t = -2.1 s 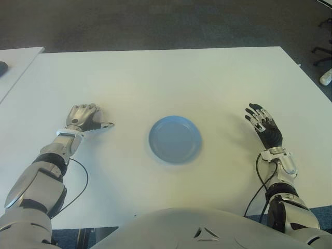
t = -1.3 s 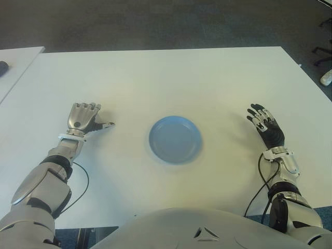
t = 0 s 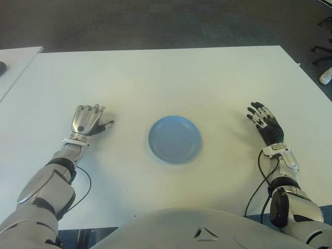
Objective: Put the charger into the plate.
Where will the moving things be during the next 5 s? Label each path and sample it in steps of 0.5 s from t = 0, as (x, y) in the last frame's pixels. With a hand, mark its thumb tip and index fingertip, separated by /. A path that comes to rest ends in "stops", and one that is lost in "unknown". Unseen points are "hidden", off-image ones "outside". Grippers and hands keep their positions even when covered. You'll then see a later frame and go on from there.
white charger: (95, 114) (95, 114) (100, 112) (112, 109) (120, 109) (120, 109) (120, 110) stops
left robot hand: (114, 122)/(104, 108) (113, 122)/(103, 108) (116, 119)/(108, 103) (124, 111)/(120, 92) (130, 103)/(128, 84) (132, 101)/(129, 81) (129, 100)/(126, 80) (129, 106)/(124, 85) (132, 115)/(125, 92) (134, 122)/(125, 98) (136, 121)/(127, 98)
right robot hand: (247, 115)/(248, 108) (247, 115)/(247, 107) (246, 114)/(246, 107) (244, 113)/(244, 106) (242, 112)/(243, 104) (239, 110)/(240, 103) (237, 110)/(238, 103) (235, 109)/(236, 102) stops

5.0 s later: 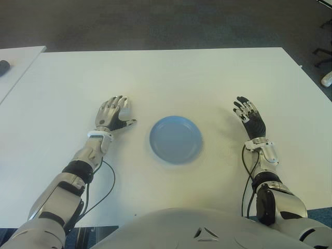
white charger: (123, 109) (129, 108) (132, 110) (136, 112) (141, 114) (147, 117) (150, 122) (148, 125) stops
blue plate: (175, 140) (175, 140) (175, 140) (175, 140) (176, 140) (178, 141) (185, 145) stops
left robot hand: (136, 121)/(127, 98) (138, 118)/(134, 100) (142, 120)/(138, 102) (145, 123)/(143, 105) (149, 125)/(148, 107) (155, 128)/(154, 108) (159, 138)/(157, 114) (158, 142)/(156, 118) stops
right robot hand: (233, 109)/(234, 102) (233, 109)/(233, 102) (233, 109)/(233, 102) (232, 109)/(233, 102) (231, 108)/(232, 102) (229, 108)/(229, 102) (228, 108)/(229, 102) stops

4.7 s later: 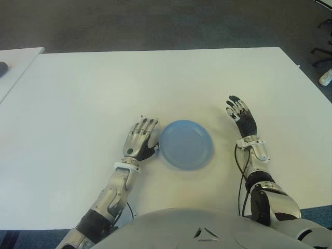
left robot hand: (158, 144)/(157, 121) (158, 143)/(154, 119) (158, 143)/(151, 117) (156, 141)/(149, 113) (148, 138)/(139, 108) (141, 134)/(130, 103) (134, 134)/(122, 105) (129, 134)/(118, 108) (127, 134)/(116, 109) (129, 132)/(119, 108) (131, 131)/(122, 106)

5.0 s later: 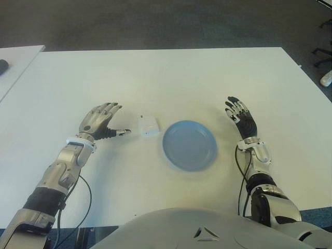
left robot hand: (131, 131)/(122, 106) (134, 129)/(126, 102) (136, 128)/(128, 101) (137, 129)/(129, 103) (137, 130)/(129, 105) (138, 130)/(130, 107) (138, 131)/(131, 108) (140, 131)/(134, 108) (143, 131)/(137, 108) (146, 130)/(141, 106) (149, 128)/(144, 104)

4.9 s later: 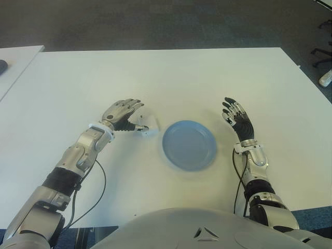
left robot hand: (148, 128)/(144, 104) (150, 128)/(146, 104) (152, 128)/(148, 104) (154, 129)/(150, 106) (155, 131)/(150, 108) (154, 133)/(149, 111) (155, 133)/(150, 111) (155, 133)/(150, 111) (154, 133)/(149, 110) (154, 135)/(148, 112) (154, 132)/(147, 111)

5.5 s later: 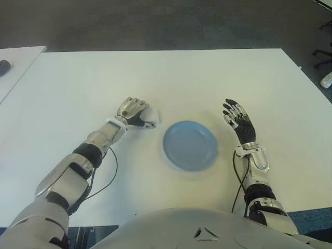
white charger: (150, 116) (150, 117) (148, 117) (150, 116) (155, 114) (159, 115) (164, 118) (172, 123) (177, 126) (181, 129) (183, 130)
left robot hand: (155, 127)/(148, 106) (155, 126)/(148, 105) (153, 127)/(145, 106) (155, 127)/(147, 104) (160, 127)/(153, 100) (163, 129)/(157, 100) (169, 132)/(163, 103) (176, 136)/(171, 109) (181, 139)/(176, 113) (184, 140)/(180, 115) (186, 141)/(183, 117)

